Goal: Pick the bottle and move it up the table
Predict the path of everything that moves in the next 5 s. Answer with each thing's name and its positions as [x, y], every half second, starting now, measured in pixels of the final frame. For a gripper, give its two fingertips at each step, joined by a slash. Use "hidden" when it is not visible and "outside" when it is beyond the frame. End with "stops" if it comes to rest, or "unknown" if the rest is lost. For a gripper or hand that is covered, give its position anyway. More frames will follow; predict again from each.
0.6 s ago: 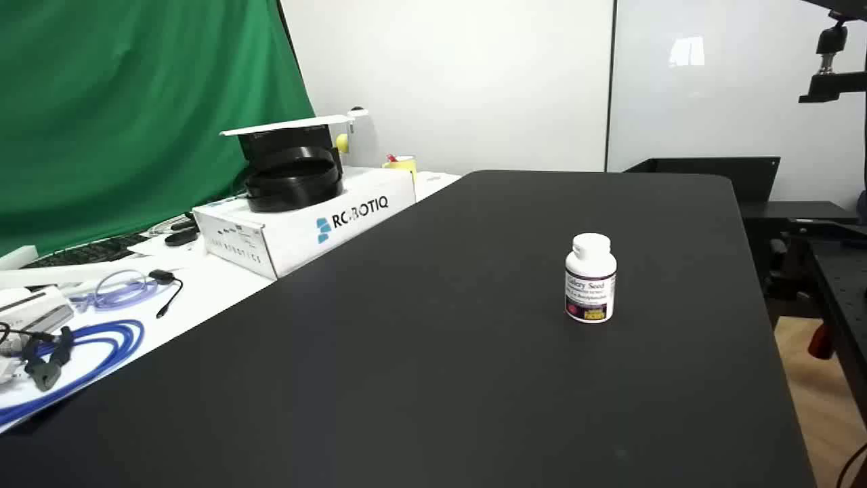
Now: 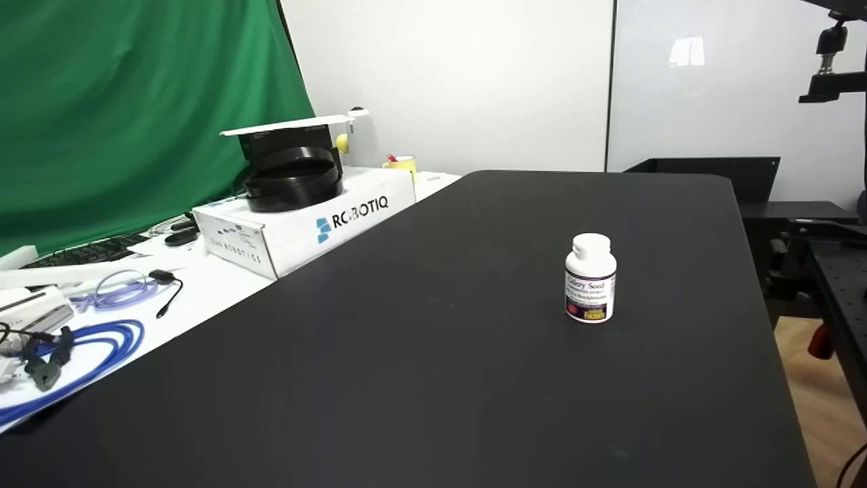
white supplement bottle: [591, 279] [591, 279] [591, 279] [591, 279] [591, 279] [591, 279] [591, 279] [586, 272] [573, 251] [525, 240] [465, 234]
black two-finger gripper: outside outside [619, 66]/[643, 48] [625, 123]/[647, 98] [617, 154]/[641, 126] [590, 216]/[615, 186] [585, 257]/[607, 229] [587, 261]/[603, 241] [573, 238]/[587, 223] [522, 228]/[538, 215] [458, 222]/[477, 209]

